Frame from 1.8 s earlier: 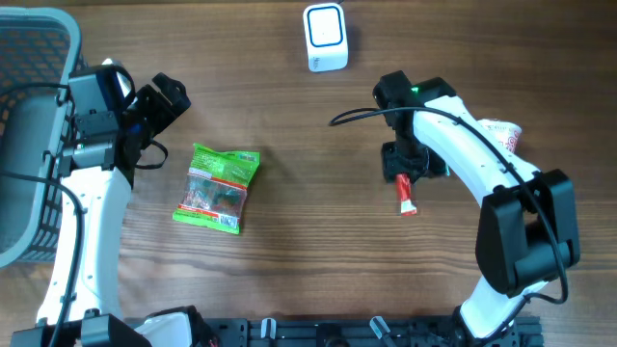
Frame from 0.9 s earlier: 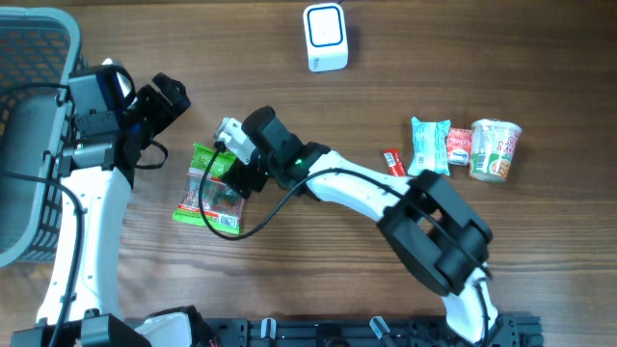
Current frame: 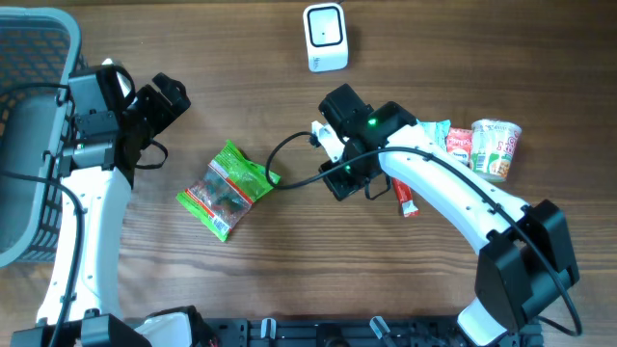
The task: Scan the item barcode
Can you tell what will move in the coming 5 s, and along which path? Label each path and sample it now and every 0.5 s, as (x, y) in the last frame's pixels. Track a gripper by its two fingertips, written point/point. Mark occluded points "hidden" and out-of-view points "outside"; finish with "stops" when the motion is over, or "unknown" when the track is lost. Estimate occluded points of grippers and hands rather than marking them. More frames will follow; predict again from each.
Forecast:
green snack bag: (228, 190) (228, 190) (228, 190) (227, 190) (255, 184) (265, 183) (305, 177) (337, 173) stops
robot's left gripper: (147, 118)/(182, 88) (147, 118)/(182, 88) (147, 118)/(182, 88) (147, 118)/(182, 88) (147, 118)/(182, 88) (147, 118)/(182, 88) (147, 118)/(182, 88) (147, 118)/(182, 88) (159, 115)/(192, 86) (297, 163)/(297, 163) (307, 166)/(307, 166)
robot's right gripper: (337, 188)/(338, 188) (290, 170)/(313, 156) (234, 185)/(252, 157) (254, 178)/(255, 178) (314, 166)/(333, 154) (268, 186)/(274, 180) (310, 180)/(310, 180) (346, 163)/(378, 151) (335, 160)/(367, 149) (344, 158)/(373, 151) (342, 157)/(369, 153)

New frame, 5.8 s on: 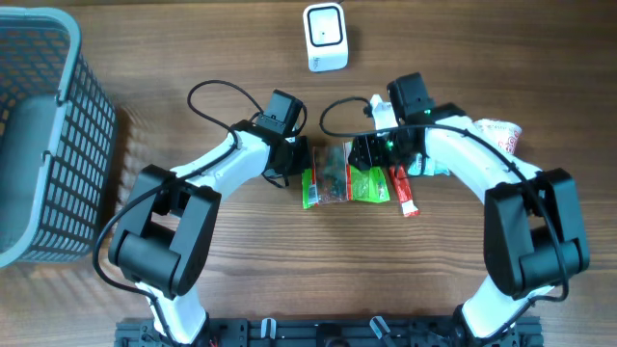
green snack bag: (344, 174) (338, 177) (333, 180) (337, 179) hidden hidden (349, 17) (366, 28) (380, 113) (384, 162) (387, 159)
robot's left gripper: (304, 164)/(304, 164) (303, 165)/(303, 164) (302, 162)/(302, 162) (238, 124)/(240, 123) (176, 133)/(217, 112) stops
robot's right gripper: (350, 162)/(376, 159) (326, 173)/(344, 177) (322, 175)/(322, 175) (346, 181)/(346, 181) (371, 123)/(372, 123) (378, 43)/(379, 43) outside (352, 6)/(352, 5) (384, 137)/(385, 137) (365, 130)/(411, 111) (363, 106)/(411, 86)

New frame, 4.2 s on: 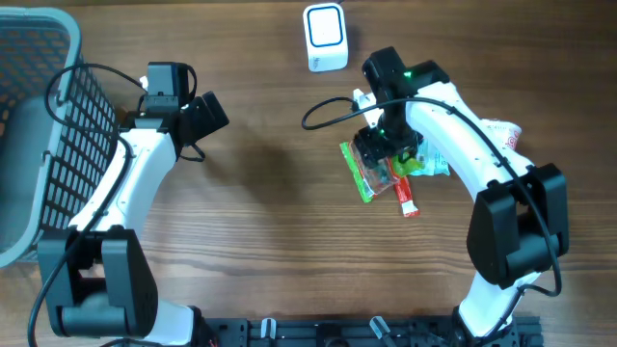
robot's left gripper: (176, 133)/(217, 112) (176, 133)/(217, 113) (176, 133)/(217, 113) (176, 133)/(217, 112) (69, 139)/(128, 118) (65, 251)/(125, 244) (79, 181)/(135, 187) (144, 176)/(187, 168) (162, 184)/(213, 182) stops
robot's right gripper: (365, 163)/(394, 149) (367, 117)/(415, 97) (363, 104)/(411, 85) (363, 104)/(411, 85) (363, 104)/(411, 84) (362, 104)/(411, 84) (363, 104)/(411, 84) (363, 104)/(411, 84) (363, 103)/(411, 84) (363, 103)/(411, 84) (408, 91)/(474, 63)

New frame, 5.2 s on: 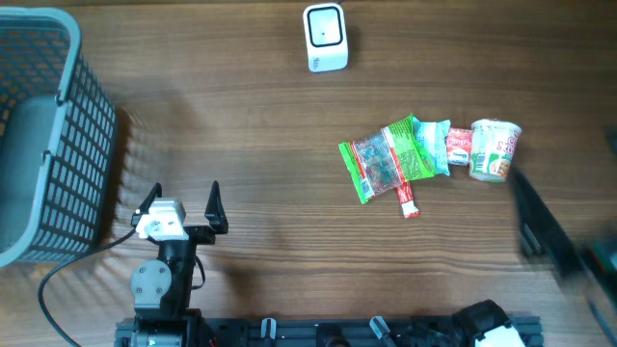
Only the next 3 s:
robot's right gripper: (515, 169)/(612, 134) (537, 266)/outside (478, 172)/(540, 163) (434, 180)/(485, 175) stops

